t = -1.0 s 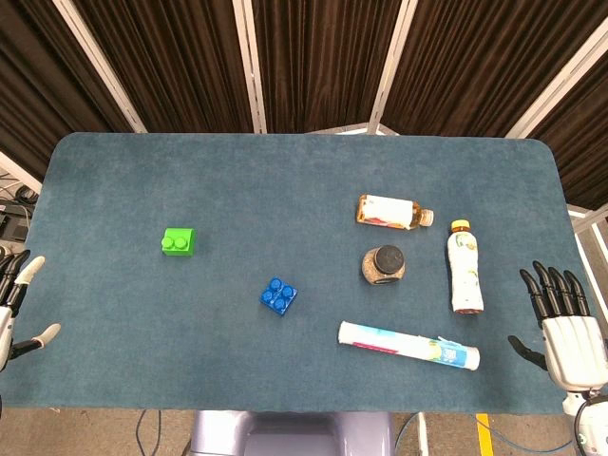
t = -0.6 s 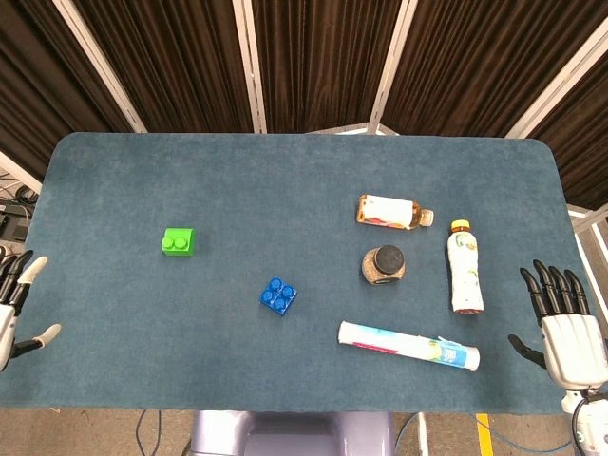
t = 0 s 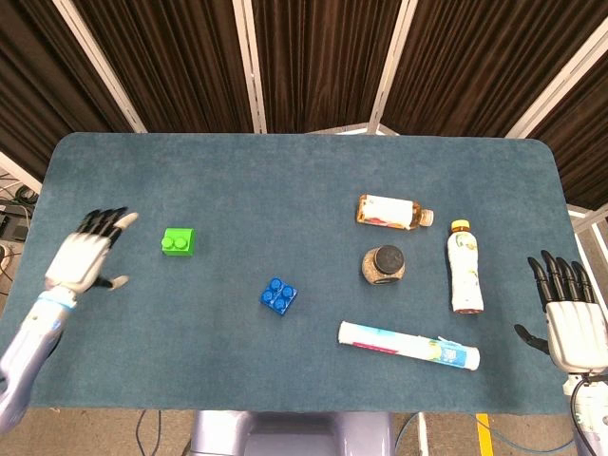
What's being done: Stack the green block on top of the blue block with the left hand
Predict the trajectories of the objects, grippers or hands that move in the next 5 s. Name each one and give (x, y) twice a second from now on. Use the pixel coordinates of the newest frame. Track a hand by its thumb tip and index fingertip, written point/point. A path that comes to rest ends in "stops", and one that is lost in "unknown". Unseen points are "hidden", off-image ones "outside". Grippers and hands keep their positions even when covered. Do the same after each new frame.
green block: (179, 241) (179, 241) (179, 241) (181, 244) (216, 259) (254, 282) (274, 294) stops
left robot hand: (126, 278)/(136, 215) (161, 263)/(174, 206) (181, 259)/(192, 207) (183, 257)/(187, 228) (217, 276)/(227, 241) (249, 299)/(270, 268) (265, 309)/(293, 280) (269, 310)/(296, 283) (273, 312)/(298, 285) (263, 302)/(311, 256) (167, 268)/(183, 200)
right robot hand: (516, 326)/(530, 258) (524, 325)/(540, 257) (526, 324)/(543, 256) (527, 324)/(544, 256) (528, 324)/(546, 256) (534, 324)/(556, 256) (538, 323)/(561, 255) (538, 323)/(562, 255) (540, 322)/(563, 255) (537, 324)/(560, 255) (527, 325)/(545, 256)

